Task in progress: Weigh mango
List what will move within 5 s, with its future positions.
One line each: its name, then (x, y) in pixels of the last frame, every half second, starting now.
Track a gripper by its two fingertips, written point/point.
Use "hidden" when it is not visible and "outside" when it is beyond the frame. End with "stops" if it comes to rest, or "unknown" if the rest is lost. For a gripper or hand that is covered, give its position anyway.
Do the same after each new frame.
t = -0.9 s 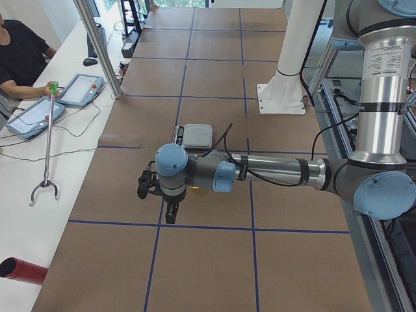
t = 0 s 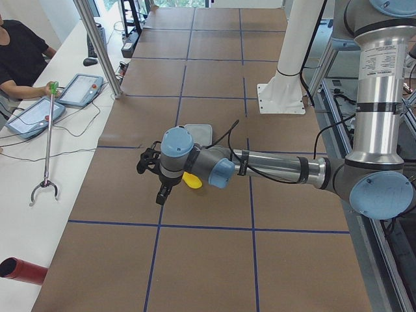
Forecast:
yellow mango: (191, 178) (191, 178) (191, 178) (191, 181) (192, 183) (191, 184) (191, 184) (193, 175) (196, 153) (195, 131) (194, 123)
black robot gripper: (160, 204)/(163, 189) (170, 176)/(173, 162) (172, 173)/(176, 160) (175, 180)/(179, 167) (179, 186)/(182, 174) (181, 189)/(184, 176) (184, 191)/(186, 179) (188, 182)/(189, 171) (192, 160)/(193, 150) (193, 137)/(194, 128) (192, 128)/(193, 119)

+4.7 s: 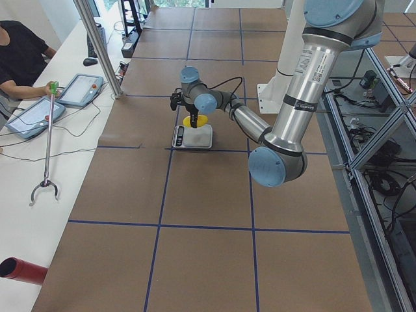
black robot gripper: (194, 127)/(194, 118) (191, 129)/(192, 120) (188, 131)/(189, 122) (186, 145)/(187, 135) (185, 176)/(186, 163) (184, 208)/(186, 192) (187, 230)/(188, 212) (190, 236)/(191, 218) (189, 232)/(190, 214) (189, 232)/(190, 214) (187, 234)/(188, 216)

